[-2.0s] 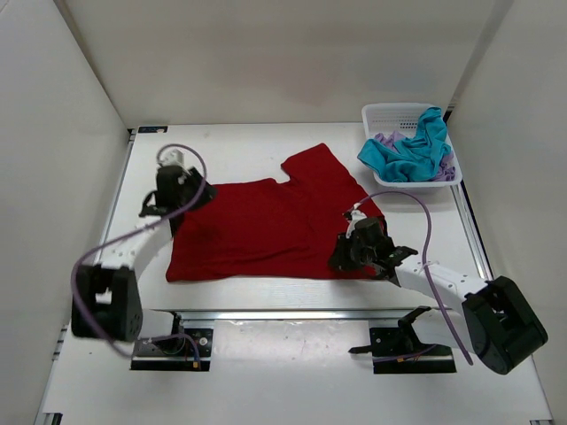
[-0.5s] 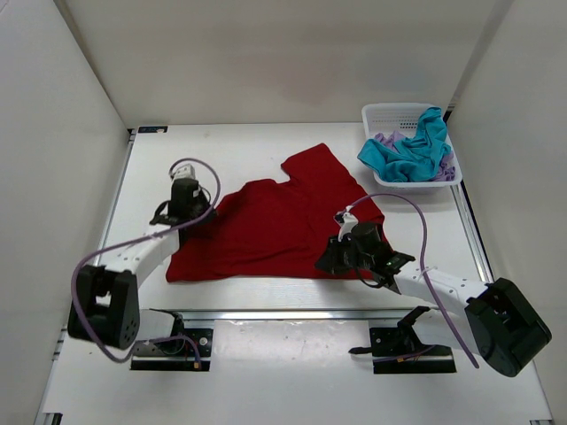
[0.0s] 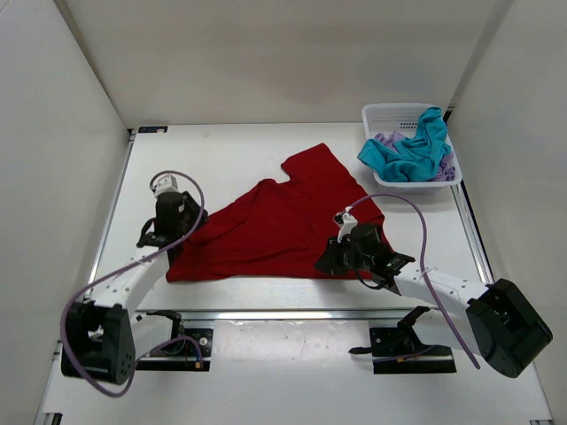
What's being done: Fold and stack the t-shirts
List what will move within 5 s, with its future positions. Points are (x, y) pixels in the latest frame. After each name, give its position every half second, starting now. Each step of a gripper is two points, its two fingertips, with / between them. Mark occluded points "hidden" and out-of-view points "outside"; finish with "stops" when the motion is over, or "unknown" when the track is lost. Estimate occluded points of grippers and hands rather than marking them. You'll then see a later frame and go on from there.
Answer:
robot's left gripper: (196, 217)/(206, 211) (201, 222)/(210, 217) (205, 217)/(209, 215) (206, 217)/(208, 215) (205, 211)/(208, 210) (203, 203)/(211, 200) (203, 213)/(203, 213) (198, 224)/(205, 222) (204, 219)/(213, 217) stops
robot's right gripper: (314, 266)/(314, 266) (314, 266)/(314, 266) (313, 268)/(313, 267) (315, 263)/(316, 263) (312, 235)/(312, 235) (312, 211)/(313, 211) (313, 235)/(319, 234) (312, 242)/(317, 241) (308, 245)/(312, 244) stops

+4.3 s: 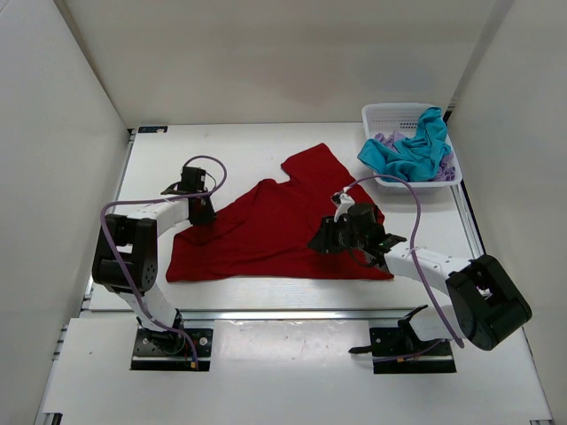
robot's left gripper: (205, 222)/(213, 219) (203, 219)/(213, 215) (207, 218)/(209, 218) (208, 211)/(208, 211) (204, 197)/(204, 197) (200, 187)/(200, 187) stops
robot's right gripper: (308, 244)/(313, 244) (306, 246)/(311, 245) (306, 246)/(311, 245) (308, 239)/(313, 238) (323, 184)/(323, 184) (316, 146)/(323, 146) (327, 146)/(336, 146) (321, 147)/(328, 148) (321, 145)/(328, 147) (325, 148)/(325, 148) (323, 143)/(331, 146)

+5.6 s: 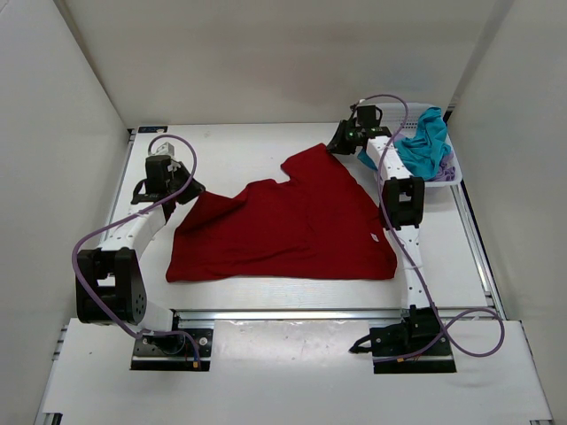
red t-shirt: (288, 226) (288, 226) (288, 226) (287, 226) (287, 227) (285, 229) (282, 233) (282, 240) (285, 244) stops
robot's left gripper: (203, 187)/(203, 187) (203, 187)/(203, 187) (203, 188)/(203, 188) (198, 189)/(198, 189) (187, 186)/(187, 186) (187, 182)/(187, 182) (179, 185)/(179, 185) (172, 203)/(172, 203) (172, 219)/(172, 219) (167, 233)/(175, 226) (215, 230)/(221, 227)
robot's right gripper: (326, 148)/(328, 149) (321, 146)/(326, 149) (322, 149)/(322, 149) (326, 149)/(326, 149) (331, 149)/(331, 149) (338, 172)/(338, 172) (356, 184)/(356, 184) (373, 221)/(373, 221) (376, 245)/(376, 245) (368, 254)/(373, 256) (330, 227)/(338, 227)

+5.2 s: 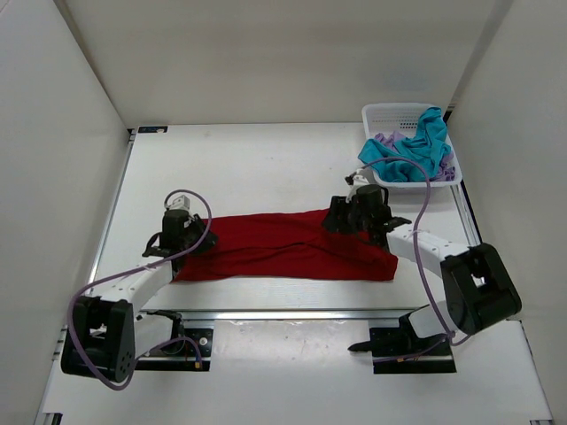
robot's left gripper: (211, 240)/(218, 237) (216, 238)/(221, 235) (220, 239)/(225, 236) (223, 238)/(229, 235) (238, 240)/(244, 239) (244, 235)/(249, 234) (256, 237)/(262, 236) (298, 258)/(304, 259) (309, 268)/(320, 269) (317, 269)/(318, 269) (316, 269)/(317, 269)
robot's right gripper: (322, 223)/(333, 222) (326, 237)/(326, 237) (321, 262)/(322, 262) (335, 249)/(338, 249) (350, 240)/(350, 240) (338, 275)/(338, 275) (346, 263)/(346, 263) (346, 256)/(349, 257) (353, 250)/(356, 250) (354, 250)/(357, 250) (357, 262)/(359, 263)

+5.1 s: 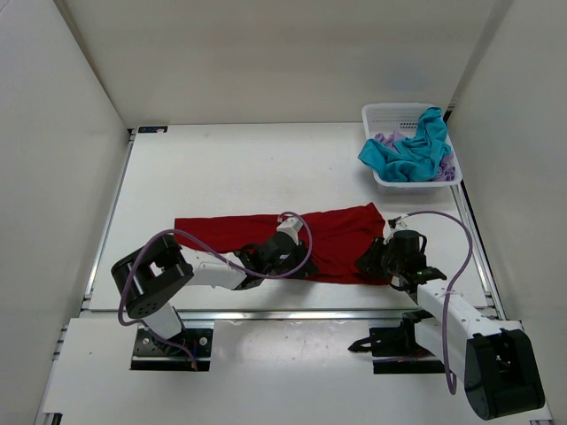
red t-shirt: (284, 247) (284, 247) (284, 247) (284, 248) (284, 248) (284, 247) (283, 247) (282, 247) (281, 247) (273, 241) (260, 226)
robot's left gripper: (314, 269)/(318, 269) (310, 270)/(319, 270) (316, 271)/(316, 271) (305, 276)/(311, 276) (297, 260)/(305, 260) (239, 226)/(246, 221) (230, 236)/(236, 230) (228, 235)/(234, 230) (223, 235)/(229, 229) (234, 217)/(244, 213) (236, 237)/(256, 233)
robot's right gripper: (356, 262)/(359, 263) (356, 262)/(359, 262) (358, 262)/(360, 263) (358, 262)/(361, 263) (368, 225)/(370, 226) (369, 209)/(373, 212) (373, 209)/(378, 212) (372, 206)/(372, 206) (381, 209)/(381, 209) (336, 230)/(336, 230) (292, 180)/(292, 180)

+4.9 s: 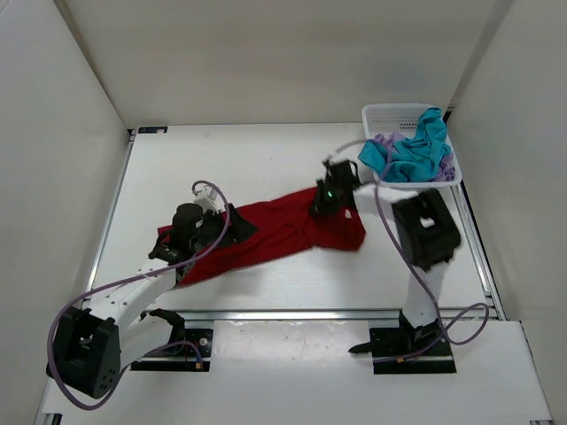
red t-shirt: (262, 234) (252, 196) (252, 195) (252, 195) (276, 203) (279, 204) (281, 209) (283, 215) (284, 206) (285, 190) (284, 188)
robot's left gripper: (239, 231)/(257, 227) (226, 237)/(248, 232) (220, 230)/(229, 226) (216, 232)/(226, 229) (234, 249)/(248, 248) (240, 279)/(255, 280) (247, 281)/(253, 281) (247, 297)/(248, 297) (249, 246)/(251, 246) (249, 197)/(250, 196) (242, 190)/(249, 185)
robot's right gripper: (310, 210)/(310, 210) (284, 159)/(295, 158) (258, 265)/(267, 263) (222, 255)/(226, 255) (304, 243)/(308, 244) (315, 283)/(323, 282) (312, 282)/(314, 282) (313, 316)/(313, 316) (324, 242)/(324, 242) (321, 190)/(321, 190) (322, 180)/(327, 182)

